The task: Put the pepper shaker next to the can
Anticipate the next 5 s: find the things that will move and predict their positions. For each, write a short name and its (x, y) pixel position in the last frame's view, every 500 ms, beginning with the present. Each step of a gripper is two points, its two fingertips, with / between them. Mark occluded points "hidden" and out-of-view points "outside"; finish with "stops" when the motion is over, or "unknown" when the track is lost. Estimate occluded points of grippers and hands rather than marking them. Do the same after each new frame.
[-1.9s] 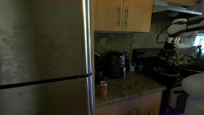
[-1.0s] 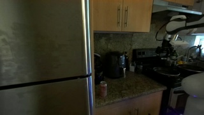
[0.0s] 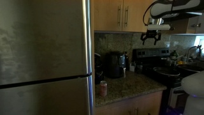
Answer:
gripper: (154, 44)/(144, 44) (153, 59)/(144, 59) (153, 59)/(143, 59) (151, 65)/(142, 65) (146, 64)/(139, 62) (146, 65)/(140, 63) (144, 64)/(139, 61) (143, 63)/(139, 60) (142, 63)/(140, 60) (142, 65)/(140, 62) (141, 65)/(139, 62)

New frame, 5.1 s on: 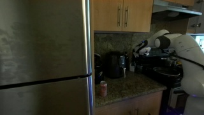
pepper shaker: (139, 68) (138, 67) (139, 67) (141, 70) (142, 73) (138, 74) (134, 73) (129, 76) (117, 81) (114, 83) (112, 85)
gripper: (141, 66)/(139, 63) (141, 65)/(139, 63) (142, 65)/(139, 63) (144, 67)/(141, 66) (146, 70)/(141, 68) (140, 70)/(135, 69) (137, 68)/(132, 67) (131, 71)/(126, 70) (119, 75)/(114, 75) (117, 77)/(111, 77) (115, 79)/(110, 79)

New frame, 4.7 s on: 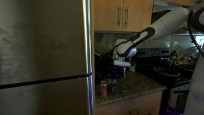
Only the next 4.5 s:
pepper shaker: (112, 85) (113, 85) (115, 84) (116, 81) (118, 78) (119, 76) (119, 81) (118, 86) (114, 87) (114, 86)
gripper: (115, 78)/(110, 78) (116, 78)/(110, 78) (117, 78)/(112, 78) (117, 78)/(112, 78) (122, 72)/(117, 72) (122, 69)/(117, 70) (123, 74)/(118, 74) (119, 80)/(115, 80) (116, 80)/(111, 80) (116, 80)/(111, 81)

